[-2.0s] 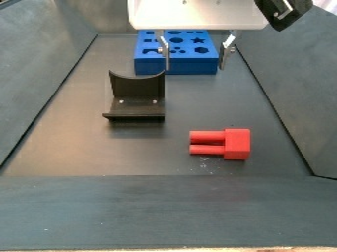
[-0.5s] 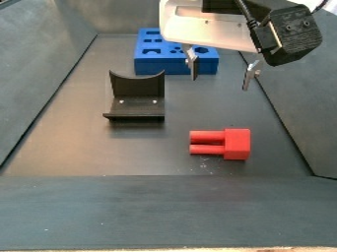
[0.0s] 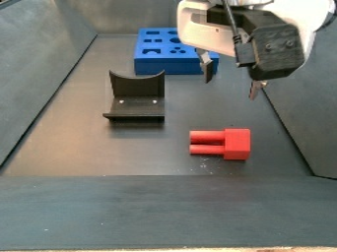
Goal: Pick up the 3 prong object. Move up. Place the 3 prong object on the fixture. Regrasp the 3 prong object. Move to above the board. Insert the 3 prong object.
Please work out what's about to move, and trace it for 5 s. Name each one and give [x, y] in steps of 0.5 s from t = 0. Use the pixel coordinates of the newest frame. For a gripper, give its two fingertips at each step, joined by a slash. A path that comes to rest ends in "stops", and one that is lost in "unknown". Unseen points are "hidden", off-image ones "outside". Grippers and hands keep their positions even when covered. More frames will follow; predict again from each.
red 3 prong object: [222, 144] [222, 144] [222, 144] [222, 144] [222, 144] [222, 143] [223, 142] [223, 142] [224, 138] [225, 132] [230, 110]
gripper: [210, 82]/[250, 96] [222, 89]/[255, 108] [237, 102]/[267, 127] [240, 117]/[265, 147] [234, 131]/[248, 163] [234, 133]/[244, 164] [237, 140]/[241, 154] [237, 139]/[242, 153] [238, 137]/[243, 150] [240, 129]/[245, 143] [246, 112]/[251, 126]

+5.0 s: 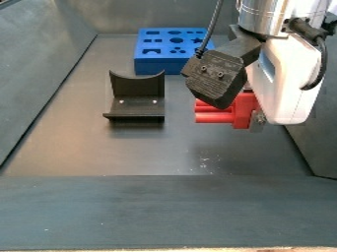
red 3 prong object: [230, 110] [229, 79] [228, 49] [227, 18] [197, 2] hidden hidden hidden hidden [136, 46] [138, 74]
gripper: [246, 112]/[251, 126] [250, 94]/[256, 108] [259, 69]/[268, 81] [240, 31]/[252, 41] outside/[224, 0] outside outside [141, 21]/[161, 26] [127, 22]/[148, 24] [128, 35]/[147, 34] [128, 67]/[146, 66]

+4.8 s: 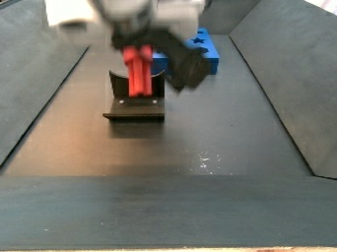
red 3 prong object: [139, 67] [136, 84] [138, 88] stops
gripper: [128, 53]/[147, 52] [127, 73]/[144, 72] [120, 74]/[151, 73] [112, 56]/[152, 56] [107, 26]/[152, 24] [111, 7]/[154, 4] [110, 10]/[154, 5] [110, 12]/[154, 6] [110, 10]/[156, 6] [110, 8]/[157, 6] [109, 6]/[157, 4]

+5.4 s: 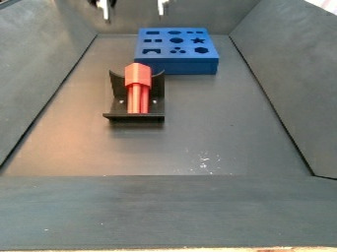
red 3 prong object: [138, 87] [138, 87] [138, 87] [138, 87] [134, 71] [129, 47] [120, 17] [116, 4] hidden hidden hidden
gripper: [114, 27]/[160, 23] [119, 58]/[161, 53] [121, 79]/[159, 75] [120, 86]/[158, 83] [128, 74]/[145, 72] [120, 43]/[138, 40] [110, 9]/[129, 7] outside outside outside outside

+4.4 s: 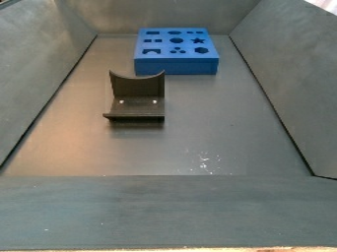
red 3 prong object: hidden hidden hidden hidden hidden hidden [182, 2] [181, 8] [180, 16] [179, 23] [178, 29]
gripper: outside outside outside outside outside outside outside outside [173, 11]/[184, 15] [175, 17]/[184, 21] [175, 23]/[184, 27]

